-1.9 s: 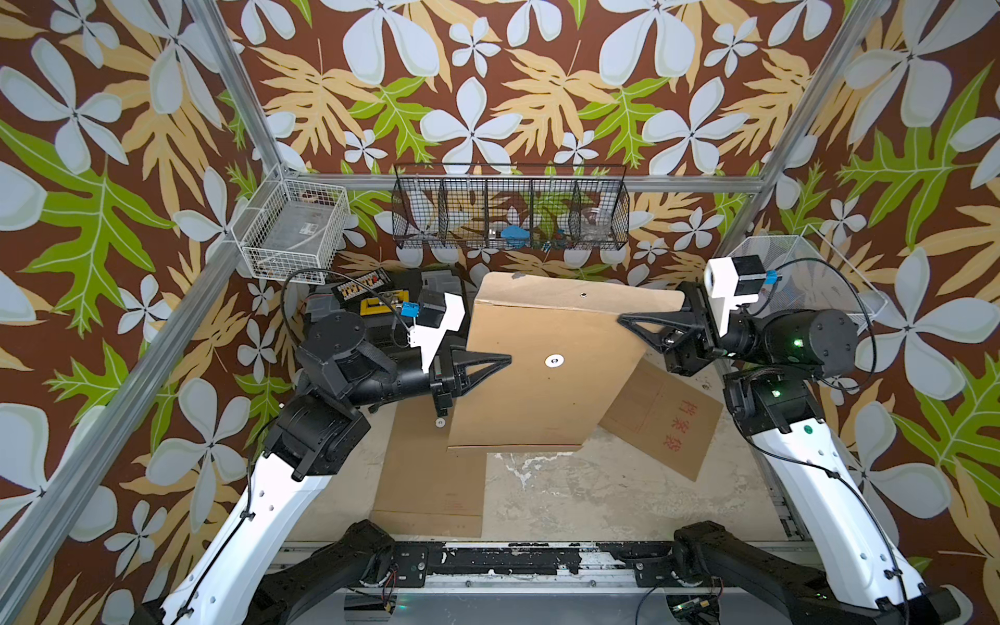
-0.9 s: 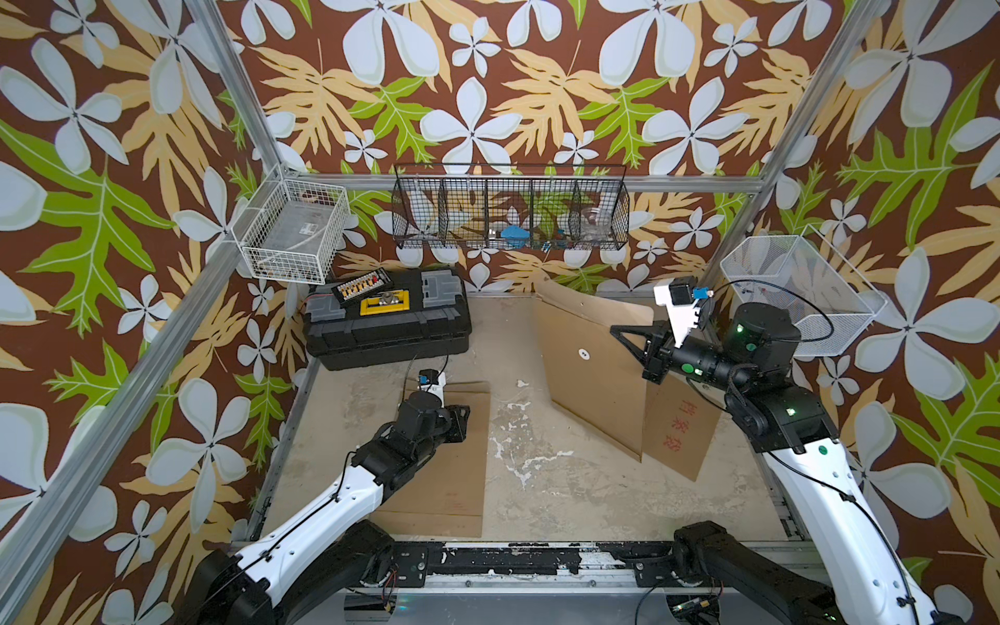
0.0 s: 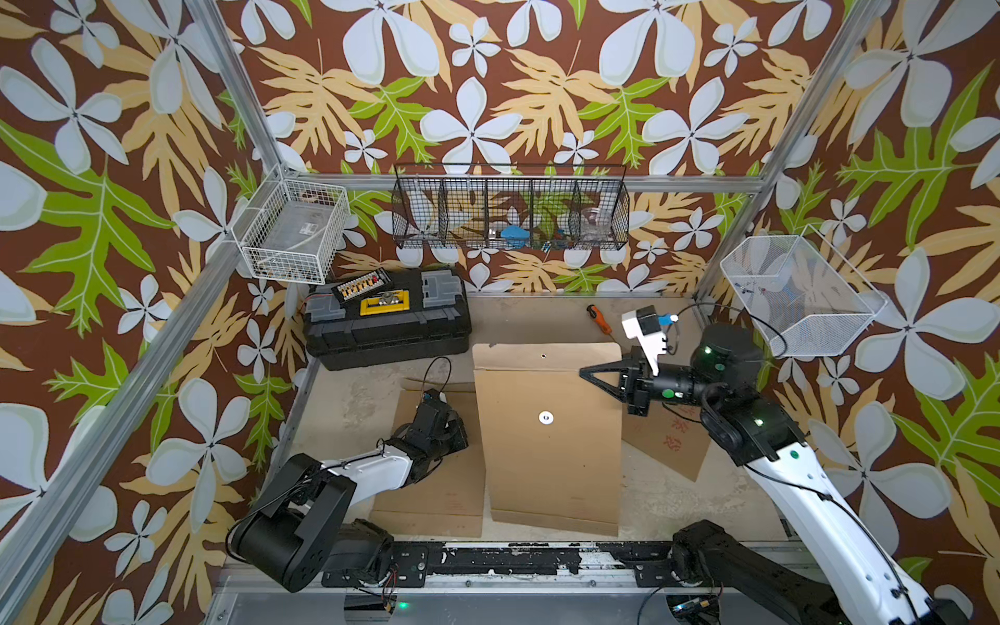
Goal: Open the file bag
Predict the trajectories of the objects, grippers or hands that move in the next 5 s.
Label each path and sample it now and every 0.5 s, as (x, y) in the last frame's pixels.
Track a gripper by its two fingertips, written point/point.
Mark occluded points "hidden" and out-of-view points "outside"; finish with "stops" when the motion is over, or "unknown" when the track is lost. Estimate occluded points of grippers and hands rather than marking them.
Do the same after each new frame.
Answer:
brown paper file bag: (548, 436) (548, 442) (541, 448) (541, 445) (542, 442) (542, 439) (530, 444) (517, 449) (505, 455) (514, 463) (503, 447)
robot's left gripper: (462, 432)/(463, 432) (462, 427)/(463, 426) (463, 419)/(464, 419) (458, 416)/(459, 416) (461, 417)/(462, 417) (458, 405)/(469, 403) (450, 400)/(455, 399) (432, 415)/(433, 414) stops
robot's right gripper: (580, 371)/(580, 371) (565, 367)/(565, 367) (559, 383)/(560, 382) (543, 384)/(543, 384) (560, 379)/(561, 379) (558, 377)/(558, 377) (566, 365)/(566, 365) (552, 395)/(552, 394) (546, 398)/(545, 397) (527, 388)/(527, 387) (515, 379)/(516, 378)

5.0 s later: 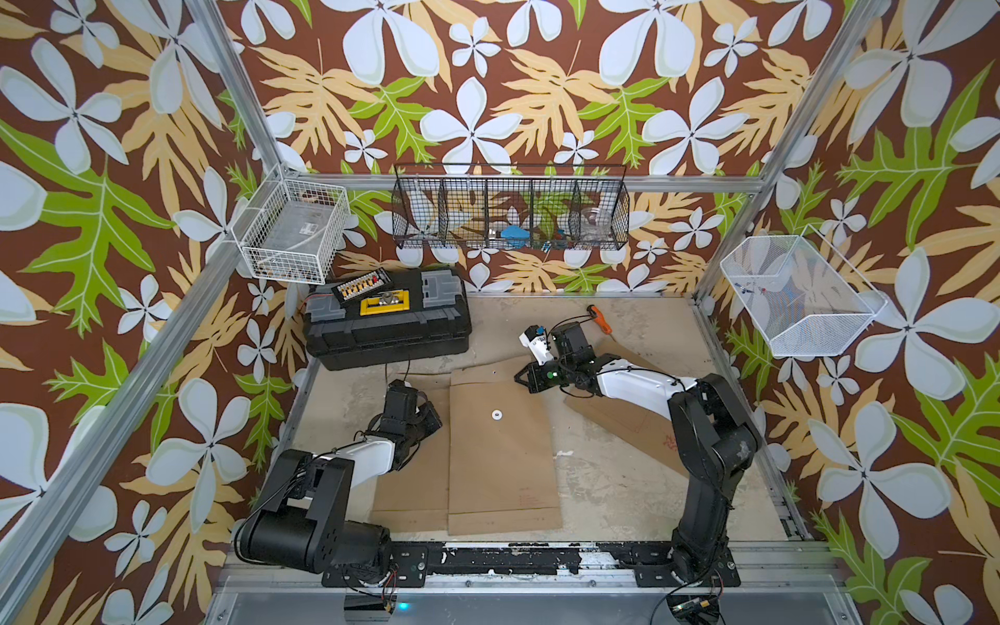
brown file bag with red lettering: (645, 408) (645, 408) (645, 408) (645, 408) (645, 408) (645, 406) (645, 402) (644, 397) (624, 362) (575, 302) (556, 291)
robot's left gripper: (434, 416)/(435, 415) (433, 407)/(435, 406) (432, 392)/(451, 384) (501, 391)/(516, 390) (549, 389)/(569, 389) (561, 399)/(580, 399) (570, 396)/(588, 397) (584, 402)/(587, 403) (585, 364)/(586, 365) (538, 336)/(540, 337) (516, 334)/(518, 335)
robot's right gripper: (515, 379)/(516, 378) (512, 381)/(513, 381) (516, 371)/(539, 367) (582, 382)/(603, 384) (639, 409)/(642, 411) (638, 421)/(640, 422) (633, 425)/(635, 426) (631, 424)/(633, 425) (634, 381)/(651, 388) (640, 365)/(663, 362) (605, 364)/(628, 355)

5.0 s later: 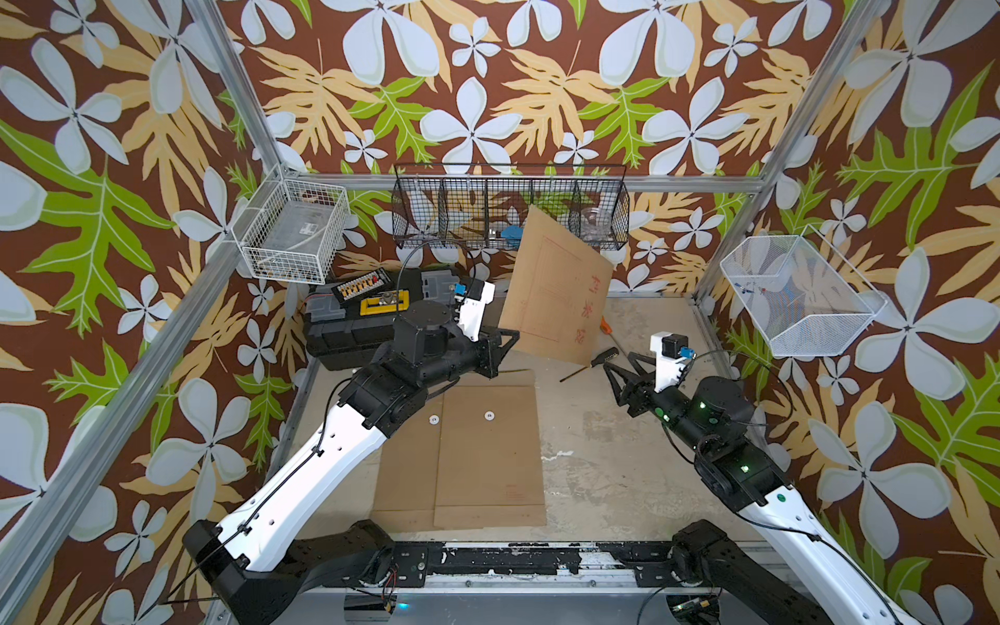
brown file bag with red lettering: (556, 291) (520, 291) (531, 311) (542, 331) (548, 344) (552, 341) (550, 318) (548, 295) (544, 271) (525, 251) (518, 260)
robot's left gripper: (516, 334)/(519, 335) (485, 339)/(488, 340) (485, 348)/(487, 350) (499, 357)/(501, 359) (507, 365)/(509, 367) (504, 362)/(509, 368) (480, 366)/(521, 393) (463, 365)/(495, 370) (450, 345)/(474, 349) (450, 310)/(464, 324) (449, 293)/(461, 314)
robot's right gripper: (605, 364)/(628, 355) (608, 323)/(629, 329) (601, 289)/(615, 308) (578, 286)/(588, 308) (575, 309)/(584, 325) (582, 321)/(585, 326) (597, 318)/(597, 319) (604, 317)/(605, 316) (605, 314)/(606, 314) (616, 318)/(616, 316) (632, 341)/(632, 340)

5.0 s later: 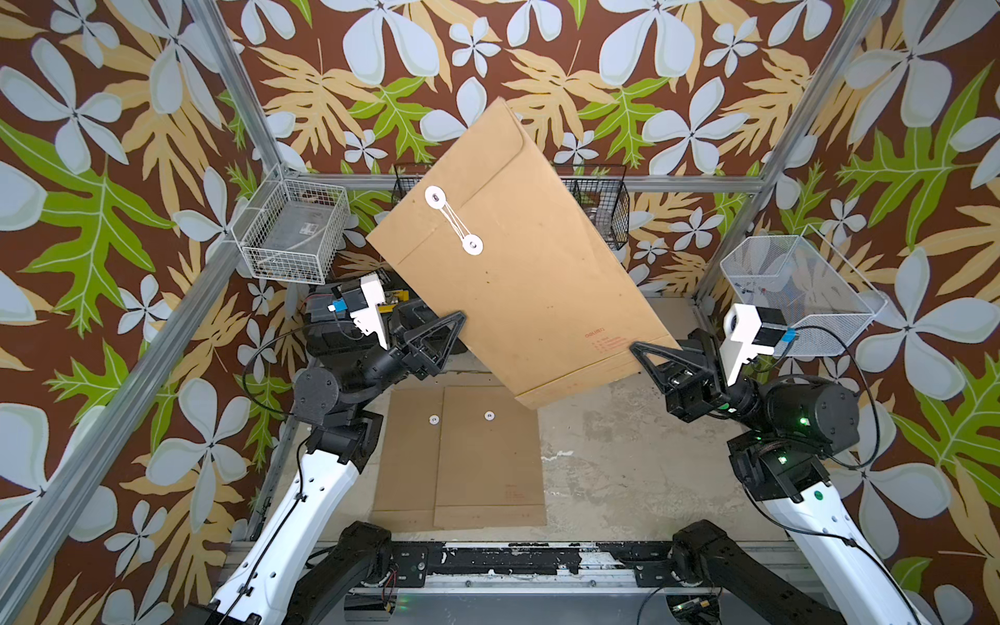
brown file bag with red lettering: (517, 261) (517, 266) (513, 277) (508, 287) (489, 281) (483, 323) (512, 359) (530, 380) (535, 386) (540, 391) (539, 396)
robot's left gripper: (449, 292)/(460, 313) (444, 291)/(447, 305) (445, 290)/(445, 299) (446, 290)/(446, 292) (447, 280)/(448, 281) (465, 314)/(467, 315) (502, 344)/(503, 345) (526, 362)/(527, 363) (531, 368)/(532, 370) (535, 375)/(536, 377) (541, 383)/(542, 384)
robot's right gripper: (632, 343)/(632, 342) (633, 348)/(633, 347) (624, 352)/(624, 351) (616, 358)/(615, 357) (625, 345)/(639, 336) (606, 350)/(614, 343) (596, 355)/(598, 350) (582, 358)/(582, 358) (582, 353)/(582, 352) (581, 350)/(582, 350) (571, 351)/(572, 351)

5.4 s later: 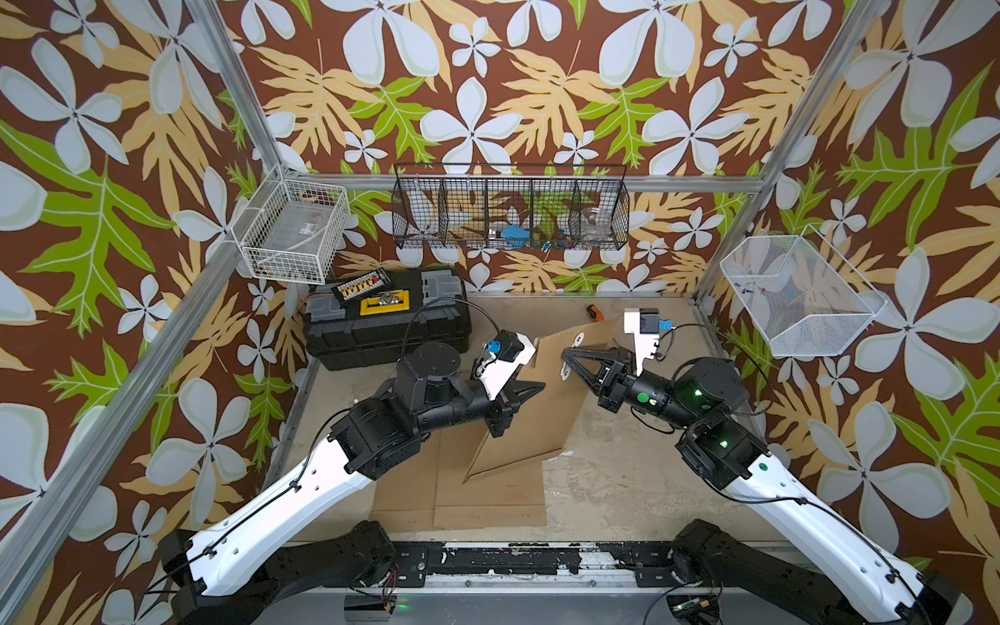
brown file bag with red lettering: (537, 398) (522, 384) (506, 356) (508, 353) (511, 355) (511, 357) (511, 358) (510, 359) (509, 359) (509, 361) (515, 378)
robot's left gripper: (543, 385)/(544, 387) (523, 369)/(525, 371) (510, 340)/(511, 342) (514, 340)/(516, 341) (517, 342)/(518, 343) (519, 346)/(521, 348) (518, 348)/(519, 350) (517, 351)/(519, 352) (512, 351)/(513, 353) (510, 351)/(511, 353) (516, 365)/(517, 367)
robot's right gripper: (564, 354)/(564, 354) (593, 361)/(595, 357) (573, 359)/(576, 350) (550, 340)/(552, 335) (539, 334)/(542, 331) (536, 332)/(538, 330) (537, 331)/(537, 331) (538, 335)/(538, 334) (560, 332)/(560, 332) (569, 329)/(570, 328) (571, 336)/(571, 335)

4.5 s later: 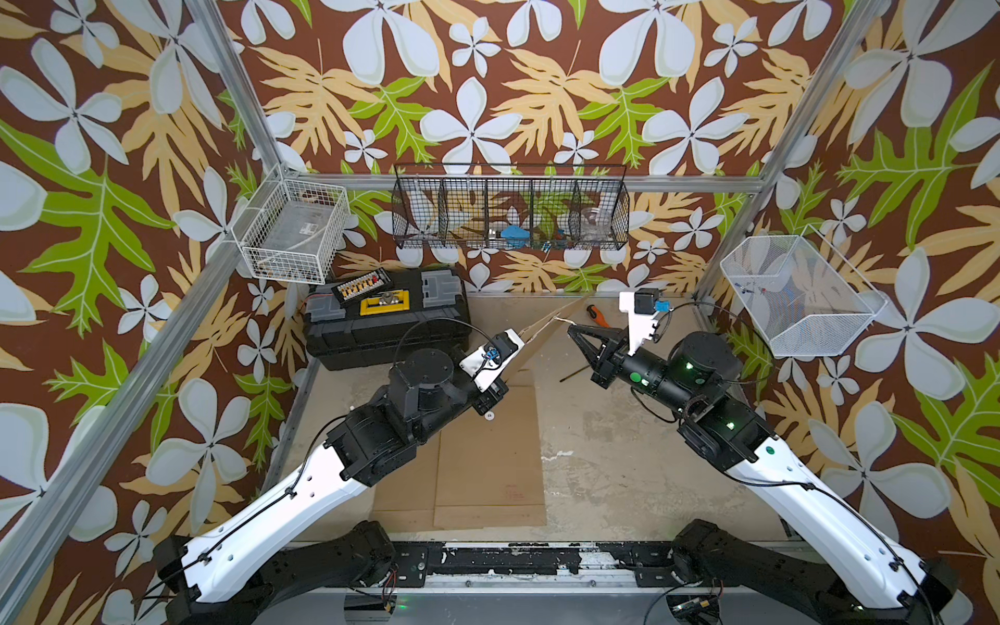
brown file bag with red lettering: (509, 361) (516, 380) (514, 403) (524, 408) (532, 409) (535, 405) (533, 403) (533, 400) (531, 394) (529, 386) (527, 383)
robot's left gripper: (510, 351)/(511, 353) (516, 366)/(517, 368) (517, 388)/(518, 389) (518, 392)/(519, 393) (521, 392)/(522, 394) (518, 390)/(519, 391) (516, 389)/(517, 390) (514, 388)/(516, 390) (516, 385)/(518, 386) (511, 374)/(512, 375) (509, 372)/(510, 373)
robot's right gripper: (570, 329)/(570, 328) (571, 337)/(571, 337) (573, 348)/(573, 347) (586, 346)/(586, 345) (594, 346)/(595, 345) (590, 350)/(590, 349) (578, 362)/(579, 362) (570, 376)/(570, 375) (567, 381)/(567, 380) (547, 387)/(547, 386) (539, 383)/(539, 382)

